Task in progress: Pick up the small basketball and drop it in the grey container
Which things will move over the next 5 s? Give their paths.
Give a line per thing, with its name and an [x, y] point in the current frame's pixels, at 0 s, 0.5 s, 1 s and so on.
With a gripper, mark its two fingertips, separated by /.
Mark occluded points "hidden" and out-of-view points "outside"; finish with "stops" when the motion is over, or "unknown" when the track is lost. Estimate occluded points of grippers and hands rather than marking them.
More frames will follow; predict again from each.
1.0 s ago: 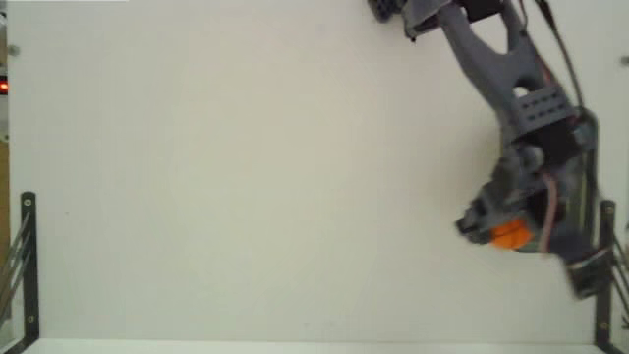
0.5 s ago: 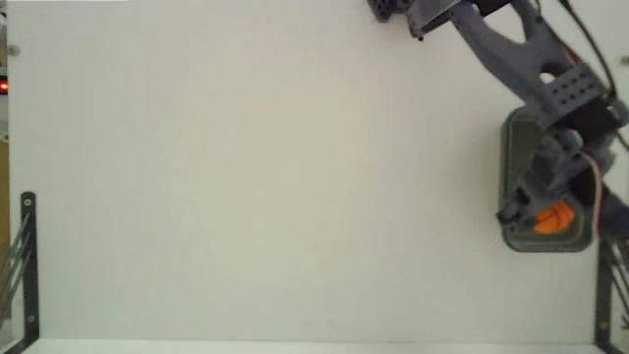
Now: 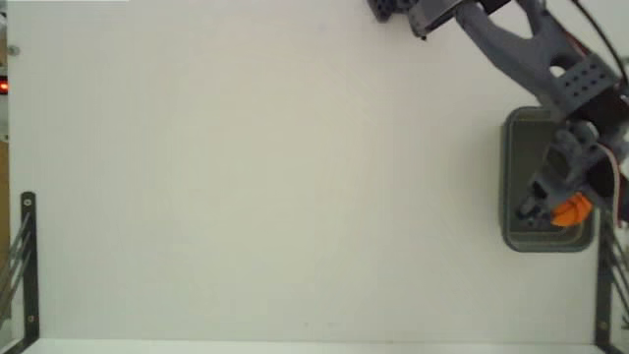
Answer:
small orange basketball: [567, 200] [568, 200] [542, 190] [539, 187] [545, 167] [538, 162] [540, 162] [549, 165] stops
gripper: [579, 195]/[538, 144] [579, 194]/[538, 143] [582, 193]/[523, 120] stops

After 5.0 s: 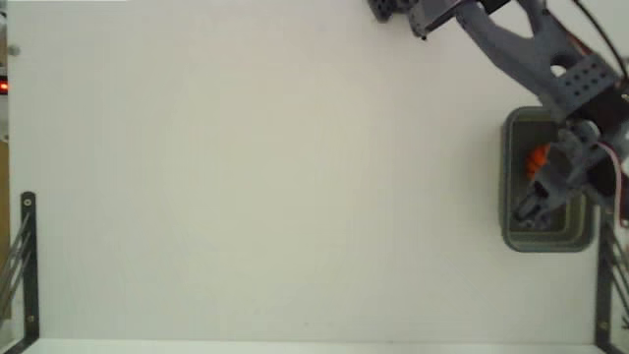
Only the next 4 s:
gripper: [583, 193]/[523, 118] [583, 193]/[523, 118] [581, 193]/[522, 118] [554, 195]/[503, 116] [513, 190]/[475, 107] [472, 175]/[450, 90] [440, 159]/[432, 76] [423, 147]/[423, 66] [425, 147]/[423, 67]

